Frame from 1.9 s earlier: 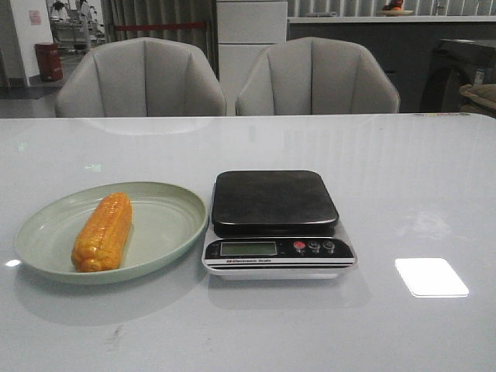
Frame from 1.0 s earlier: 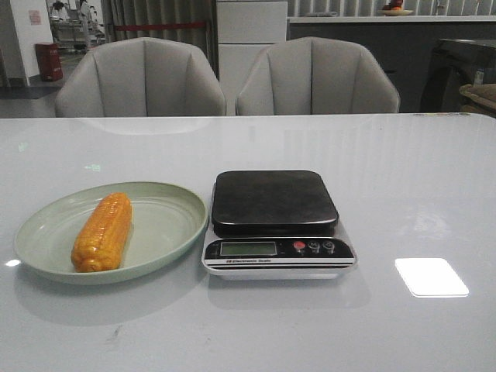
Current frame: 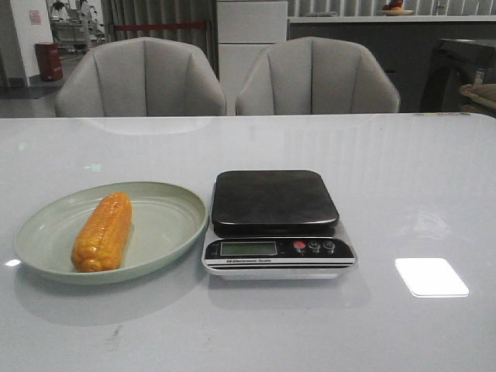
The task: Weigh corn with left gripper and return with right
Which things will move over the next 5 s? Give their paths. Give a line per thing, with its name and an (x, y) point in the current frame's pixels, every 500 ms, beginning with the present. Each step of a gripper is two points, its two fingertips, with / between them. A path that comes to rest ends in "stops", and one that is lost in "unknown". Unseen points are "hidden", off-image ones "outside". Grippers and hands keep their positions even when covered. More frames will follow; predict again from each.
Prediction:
orange corn cob: (103, 232) (103, 232) (103, 232) (103, 232) (104, 231) (123, 209) (188, 141) (244, 154) (260, 184) stops
robot's left gripper: outside outside outside (53, 155)/(110, 158) (78, 231)/(132, 236) (118, 220)/(143, 222) (189, 150)/(212, 148) (258, 172)/(283, 170) (257, 190)/(297, 186) (222, 124)/(264, 121) (67, 78)/(115, 71)

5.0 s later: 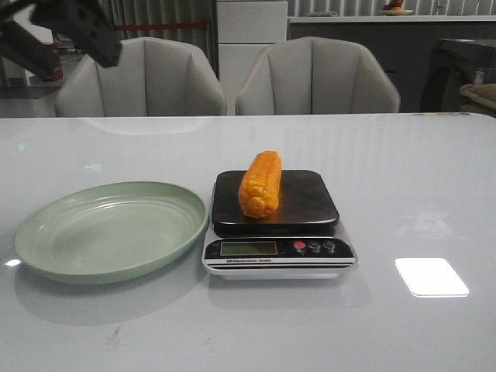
orange corn cob: (260, 184) (260, 184) (260, 184) (260, 184) (260, 184) (260, 184) (260, 184) (260, 184) (260, 184) (264, 180) (202, 181)
robot's left gripper: (65, 78)/(113, 71) outside outside outside outside outside stops
robot's right gripper: outside outside outside outside outside outside outside (274, 46)/(340, 66) (239, 142)/(298, 150) (239, 205)/(292, 208) (175, 155)/(217, 164)

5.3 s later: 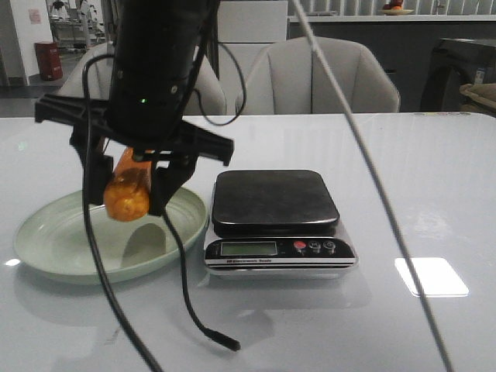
orange corn cob: (130, 184) (111, 225) (106, 230) stops
robot's right gripper: (101, 210)/(148, 220) (71, 225)/(131, 240) (133, 121)/(195, 127) (268, 7)/(326, 16) (419, 8)/(490, 15) outside outside outside stops

